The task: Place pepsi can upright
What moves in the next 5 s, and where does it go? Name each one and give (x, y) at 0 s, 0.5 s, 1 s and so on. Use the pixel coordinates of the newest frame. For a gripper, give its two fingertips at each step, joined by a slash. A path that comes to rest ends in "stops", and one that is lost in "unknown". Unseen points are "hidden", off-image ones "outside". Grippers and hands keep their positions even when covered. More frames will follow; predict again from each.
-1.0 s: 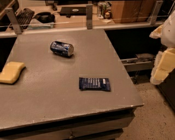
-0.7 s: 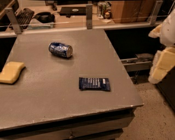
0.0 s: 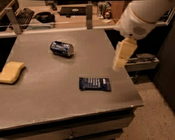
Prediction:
blue pepsi can: (62, 49) (61, 50) (62, 49) (62, 49) (62, 49) (61, 50) (62, 49) (62, 49) (64, 46) (66, 42) (73, 37)
robot gripper with yellow fingers: (117, 69)/(115, 28) (85, 61)/(87, 26) (61, 56)/(66, 25) (56, 55)/(63, 26) (52, 55)/(61, 28) (49, 55)/(63, 32) (49, 55)/(66, 36) (55, 55)/(68, 40) (58, 52)/(67, 42) (59, 48)/(67, 38) (66, 42)/(72, 32)

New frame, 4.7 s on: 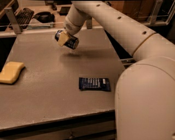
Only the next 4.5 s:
blue pepsi can: (67, 40) (76, 36) (82, 37) (86, 40) (88, 44) (90, 46) (92, 47) (93, 48) stops
robot gripper with yellow fingers: (60, 45)/(67, 35) (69, 41)/(75, 31) (75, 41)/(81, 30) (78, 44)/(84, 33) (81, 47)/(86, 37) (84, 50)/(89, 39) (86, 54)/(92, 40) (89, 58)/(95, 40) (98, 59)/(104, 39) (106, 59)/(112, 37)

